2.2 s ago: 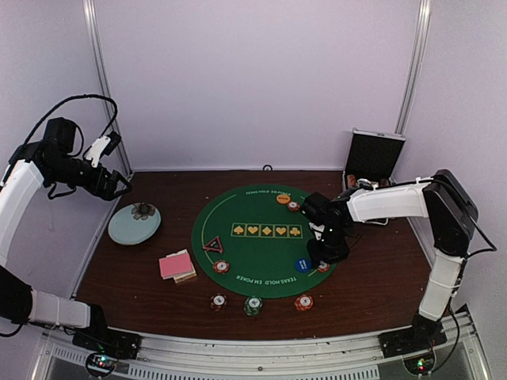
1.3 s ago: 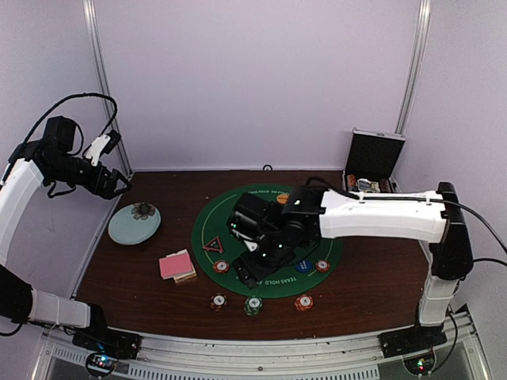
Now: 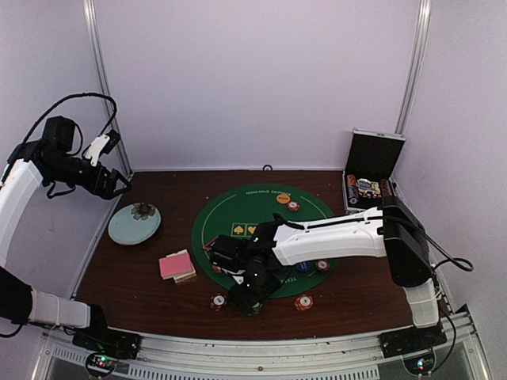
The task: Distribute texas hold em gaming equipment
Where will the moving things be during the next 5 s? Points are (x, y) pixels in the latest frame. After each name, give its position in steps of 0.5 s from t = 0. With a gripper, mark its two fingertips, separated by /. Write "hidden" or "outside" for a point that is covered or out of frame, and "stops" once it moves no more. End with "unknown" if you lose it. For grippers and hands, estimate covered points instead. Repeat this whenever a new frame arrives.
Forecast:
green poker chips: (253, 303) (253, 303) (253, 303) (253, 303) (253, 303) (253, 303) (253, 303) (253, 303) (253, 303) (253, 302) (263, 276)
robot's right gripper: (243, 309)/(261, 295) (245, 309)/(260, 296) (247, 308)/(259, 297) (248, 309)/(263, 297) (249, 308)/(263, 297) (249, 307)/(263, 295) (249, 308)/(264, 295) (249, 307)/(263, 296) (250, 308)/(263, 297) (250, 306)/(260, 297) (247, 291)/(258, 283)

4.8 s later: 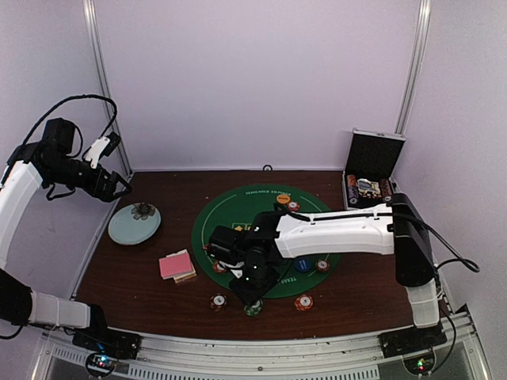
green poker chips: (251, 298) (281, 241) (304, 210) stops
robot's right gripper: (246, 301)/(257, 292) (275, 244)/(286, 238) (298, 212)/(309, 209) (303, 209)/(315, 206) (297, 207)/(314, 203) (244, 289)/(267, 267) (243, 314)/(263, 292) (246, 312)/(262, 295) (248, 313)/(260, 299) stops

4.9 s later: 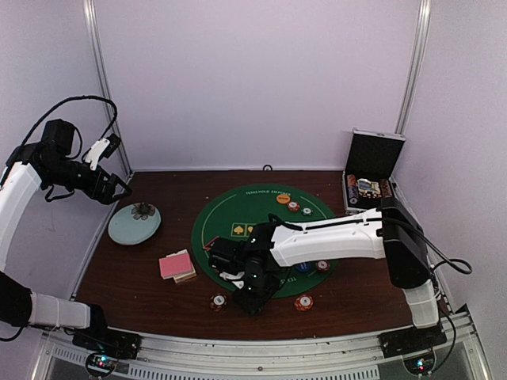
robot's right gripper: (249, 311)/(261, 298) (250, 310)/(259, 300) (240, 297)/(250, 287) (233, 271)/(243, 263) (234, 270)/(244, 263) (232, 271)/(245, 262) (238, 269)/(255, 257) (244, 309)/(264, 290) (245, 312)/(261, 297) (247, 309)/(258, 299) (247, 307)/(257, 298)

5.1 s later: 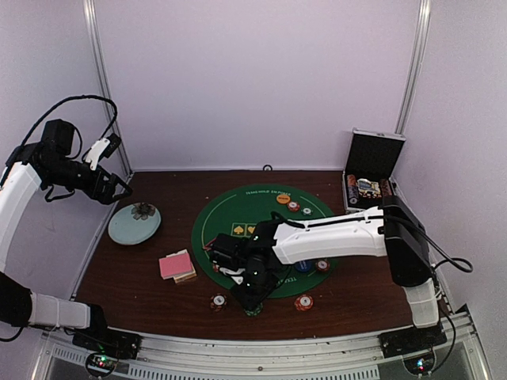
green poker chips: (252, 304) (282, 263) (310, 246) (316, 248) (316, 250) (318, 253) (318, 255) (318, 255) (318, 255) hidden hidden
robot's right gripper: (246, 306)/(256, 297) (265, 270)/(276, 262) (310, 244)/(321, 239) (309, 249)/(320, 245) (309, 250)/(320, 246) (310, 252)/(321, 249) (310, 256)/(323, 251) (302, 241)/(320, 234) (222, 280)/(247, 256) (211, 311)/(232, 288) (213, 310)/(230, 289)

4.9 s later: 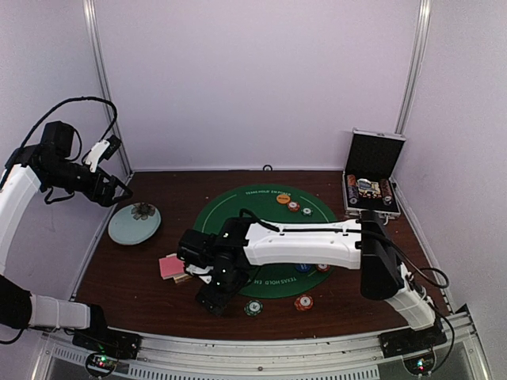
robot's right gripper: (212, 311)/(230, 289) (215, 311)/(231, 293) (216, 310)/(228, 297) (215, 306)/(224, 296) (215, 306)/(224, 296) (226, 270)/(237, 261) (252, 208)/(263, 203) (269, 208)/(279, 205) (267, 205)/(277, 203) (265, 204)/(279, 202) (257, 196)/(273, 193)

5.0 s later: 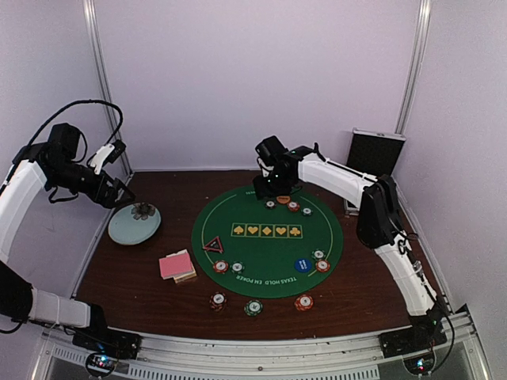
robot's right gripper: (257, 196)/(273, 193) (216, 260)/(240, 240) (212, 307)/(231, 284) (214, 309)/(229, 290) (213, 308)/(227, 292) (214, 307)/(224, 294) stops

